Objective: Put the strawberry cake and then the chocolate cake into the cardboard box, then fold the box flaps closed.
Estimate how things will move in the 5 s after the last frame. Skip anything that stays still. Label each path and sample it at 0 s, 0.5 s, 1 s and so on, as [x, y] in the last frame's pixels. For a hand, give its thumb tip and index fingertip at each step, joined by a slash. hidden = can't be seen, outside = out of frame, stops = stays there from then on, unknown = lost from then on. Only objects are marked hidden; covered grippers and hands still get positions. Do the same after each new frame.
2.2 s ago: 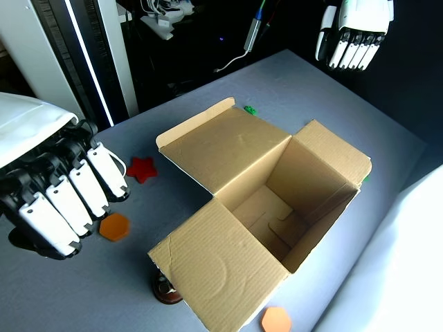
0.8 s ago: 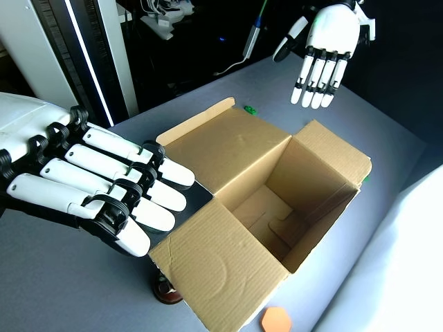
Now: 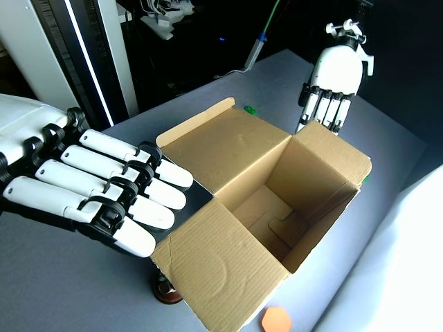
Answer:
strawberry cake: hidden hidden hidden hidden hidden hidden hidden hidden [359, 110] [373, 105] [368, 109]
left robot hand: [132, 156]/[190, 182] [132, 156]/[192, 179] [132, 156]/[193, 177] [132, 155]/[195, 174] [132, 155]/[195, 174] [132, 155]/[195, 174] [132, 155]/[195, 175] [131, 162]/[192, 185] [115, 201]/[177, 238] [97, 245]/[160, 308] [107, 263]/[164, 331]
right robot hand: [301, 104]/[298, 134] [296, 120]/[295, 141] [300, 131]/[300, 156] [307, 141]/[304, 160] [311, 145]/[308, 160] [315, 148]/[311, 160] [316, 140]/[313, 153] [325, 123]/[325, 139] [348, 112]/[349, 129] [358, 107]/[355, 127] [337, 122]/[324, 142]

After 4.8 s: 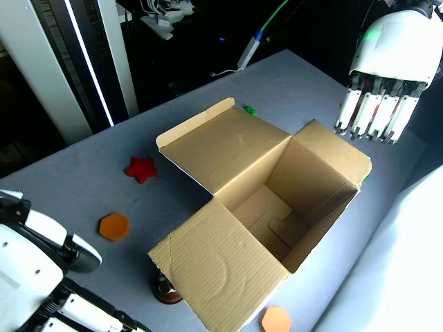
strawberry cake: [368, 109] hidden hidden hidden [255, 215] [252, 215] [252, 215] [252, 214] [252, 214] [252, 214] hidden
chocolate cake: [169, 286] [169, 286] [169, 286] [169, 286] hidden hidden hidden hidden [129, 322] [193, 251] hidden
left robot hand: [99, 263]/[158, 331] [118, 263]/[172, 329] [137, 263]/[187, 326] [158, 264]/[197, 321] [164, 262]/[202, 327] [166, 263]/[198, 320] [164, 264]/[186, 301] [160, 265]/[180, 297] [132, 315]/[138, 331] [186, 230]/[225, 267] [233, 167]/[285, 187]
right robot hand: [351, 111]/[339, 133] [316, 140]/[302, 156] [281, 169]/[265, 179] [279, 164]/[262, 199] [293, 137]/[288, 195] [304, 110]/[319, 168] [301, 90]/[318, 137] [280, 76]/[297, 123] [280, 85]/[300, 131] [287, 91]/[315, 128] [289, 91]/[321, 128]

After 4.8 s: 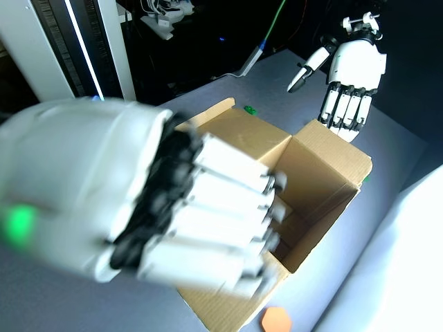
cardboard box: [262, 207] [262, 207] [262, 207] [262, 207] [262, 207] [262, 207] [259, 208] [258, 208] [261, 200] [265, 193] [267, 196]
left robot hand: [215, 154]/[278, 185] [260, 187]/[296, 190] [225, 169]/[317, 188] [189, 173]/[307, 211] [147, 261]/[173, 331] [144, 249]/[183, 316] [143, 241]/[187, 298] [162, 224]/[205, 290] [185, 191]/[240, 248] [202, 162]/[269, 207] [199, 161]/[262, 207]
right robot hand: [289, 91]/[319, 128] [291, 91]/[323, 129] [288, 93]/[321, 128] [285, 94]/[320, 128] [284, 96]/[322, 127] [294, 93]/[334, 127] [284, 96]/[313, 143] [269, 112]/[282, 164] [281, 112]/[298, 165] [300, 108]/[326, 160] [296, 101]/[319, 146]

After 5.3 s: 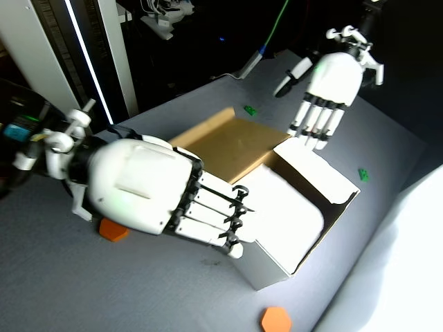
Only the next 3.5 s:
cardboard box: [266, 194] [264, 192] [272, 199] [280, 206] [285, 211] stops
left robot hand: [197, 160]/[261, 207] [165, 162]/[223, 231] [168, 159]/[225, 234] [170, 155]/[228, 237] [173, 152]/[232, 236] [175, 149]/[235, 230] [172, 152]/[229, 230] [169, 157]/[225, 225]
right robot hand: [275, 96]/[289, 137] [242, 96]/[252, 124] [251, 93]/[264, 132] [261, 90]/[277, 139] [266, 106]/[284, 166] [259, 114]/[274, 174] [258, 97]/[271, 153] [259, 74]/[272, 124]

